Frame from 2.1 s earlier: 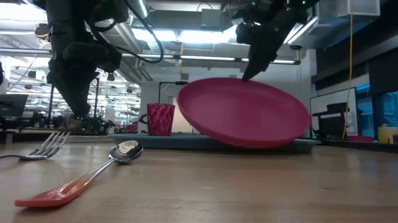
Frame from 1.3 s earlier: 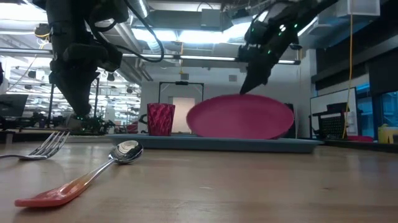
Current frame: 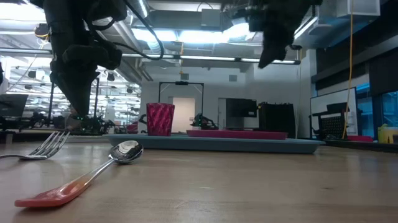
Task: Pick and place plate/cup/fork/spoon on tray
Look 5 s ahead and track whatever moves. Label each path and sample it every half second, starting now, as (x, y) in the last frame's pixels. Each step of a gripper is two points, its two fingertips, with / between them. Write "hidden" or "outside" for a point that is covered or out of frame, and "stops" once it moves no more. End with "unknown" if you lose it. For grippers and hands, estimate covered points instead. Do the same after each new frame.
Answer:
robot's left gripper: (85, 115)/(86, 115) (83, 115)/(84, 114) (84, 114)/(85, 114) (84, 114)/(85, 114) (85, 114)/(86, 114) (88, 114)/(89, 113) (92, 113)/(93, 112) (92, 113)/(93, 112) (95, 112)/(96, 112) (102, 109)/(103, 110) (111, 107)/(112, 106)
robot's right gripper: (261, 68)/(261, 69) (280, 49)/(280, 50) (322, 41)/(321, 42) (346, 24)/(344, 25) (344, 44)/(343, 45) (326, 49)/(324, 49) (328, 53)/(326, 54) (326, 56)/(325, 57) stops

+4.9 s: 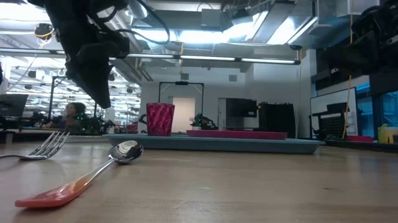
metal fork: (32, 149) (32, 149) (32, 149) (32, 149) (32, 149) (32, 149) (32, 149) (33, 149) (33, 149) (33, 149) (75, 124)
robot's left gripper: (108, 108)/(109, 108) (136, 65)/(138, 61) (115, 21)/(116, 14) (126, 62)/(130, 58) (66, 75)/(72, 71) outside/(24, 114) (3, 135)/(29, 134) (2, 146)/(29, 146) outside/(18, 165) (8, 166)/(22, 167) (29, 161)/(30, 162)

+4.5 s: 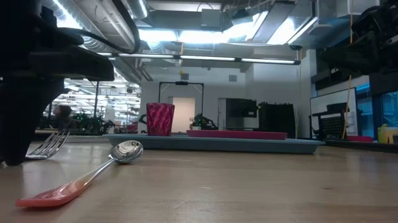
metal fork: (33, 149) (75, 124) (118, 100) (152, 115) (150, 129) (149, 132) (148, 136) stops
robot's left gripper: (8, 166)/(22, 167) (29, 161)/(30, 162) (119, 91)/(119, 91) (155, 116)/(155, 116) (153, 133)/(153, 133) (151, 133)/(156, 133) (148, 133)/(154, 133) (163, 123)/(168, 122) (147, 92)/(159, 86) (135, 83)/(158, 77) (99, 121)/(129, 118)

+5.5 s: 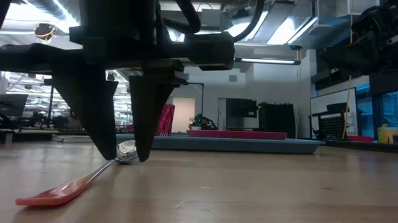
spoon with red handle: (81, 175) (61, 177) (62, 177) (81, 159) (100, 141) (124, 123) (168, 104) (174, 94) (170, 87) (169, 105) (168, 130)
robot's left gripper: (108, 160)/(137, 162) (96, 156)/(125, 157) (80, 145)/(109, 148) (83, 164)/(106, 168) (100, 169)/(101, 169) (143, 113)/(143, 113) (174, 99)/(174, 99) (180, 110)/(180, 110) (171, 82)/(171, 82) (167, 122)/(167, 122) (172, 136)/(172, 136)

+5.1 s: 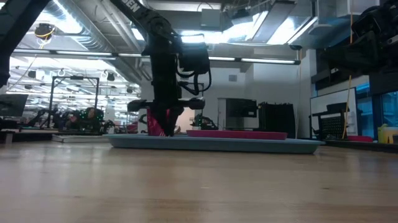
robot's left gripper: (170, 138)/(172, 138) (176, 137)/(181, 137) (167, 119)/(169, 119) (159, 126)/(159, 126) (158, 141)/(158, 141) (159, 143)/(159, 143) (158, 143)/(158, 143) (163, 133)/(163, 133) (145, 128)/(145, 128) (136, 139)/(136, 139) (137, 144)/(137, 144)

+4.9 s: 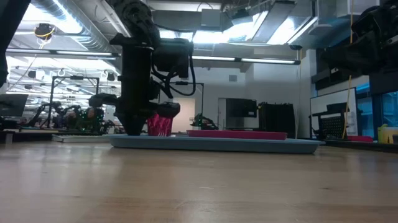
robot's left gripper: (135, 143)/(135, 143) (139, 144)/(139, 144) (143, 145)/(143, 145) (147, 131)/(147, 131) (157, 71)/(157, 71) (158, 50)/(158, 50) (129, 55)/(129, 55) (112, 63)/(112, 63) (105, 63)/(105, 63) stops

